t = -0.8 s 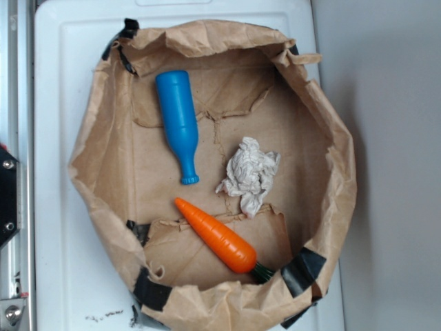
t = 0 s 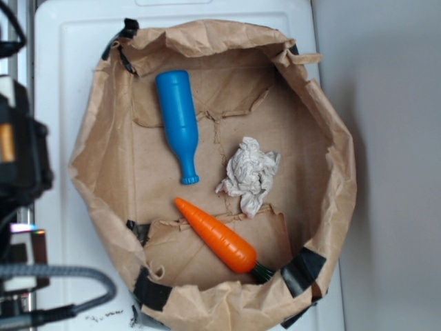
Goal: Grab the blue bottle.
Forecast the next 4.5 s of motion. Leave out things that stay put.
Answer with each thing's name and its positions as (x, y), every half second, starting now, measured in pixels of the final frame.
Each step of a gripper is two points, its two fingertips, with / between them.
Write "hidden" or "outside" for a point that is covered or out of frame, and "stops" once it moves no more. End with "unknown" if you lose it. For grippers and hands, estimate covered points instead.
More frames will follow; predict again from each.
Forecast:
blue plastic bottle: (178, 122) (178, 122) hidden hidden hidden (178, 122) (178, 122) (188, 118) (199, 119) (208, 122)
crumpled white paper: (250, 174) (250, 174) (250, 174) (250, 174) (250, 174) (249, 174) (246, 171) (235, 168) (237, 172) (237, 176)
black robot gripper: outside (117, 207)/(117, 131) (161, 205)/(158, 129) (183, 203)/(178, 128) (201, 192)/(207, 117) (242, 189)/(233, 118) (235, 143)/(233, 88) (209, 135)/(200, 93) (192, 130)/(220, 109) (185, 125)/(229, 125)

